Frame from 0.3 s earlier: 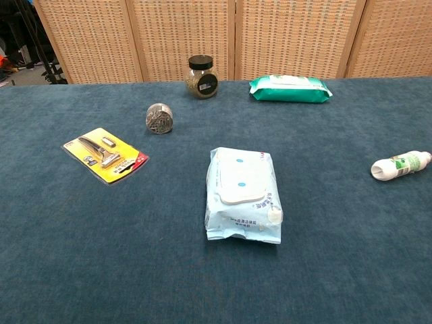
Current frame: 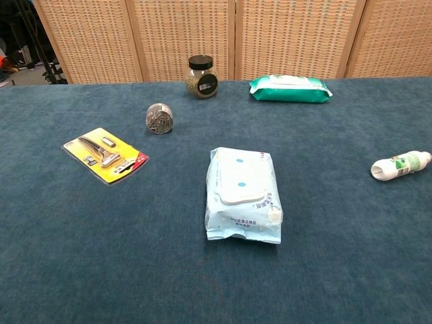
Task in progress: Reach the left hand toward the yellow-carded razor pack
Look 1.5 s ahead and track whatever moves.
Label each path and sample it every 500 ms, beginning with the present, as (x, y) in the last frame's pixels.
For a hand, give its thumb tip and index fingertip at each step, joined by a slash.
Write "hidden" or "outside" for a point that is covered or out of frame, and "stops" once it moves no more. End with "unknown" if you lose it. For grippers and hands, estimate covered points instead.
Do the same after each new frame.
left robot hand: outside outside (1, 85)/(44, 39) (75, 108)/(104, 74)

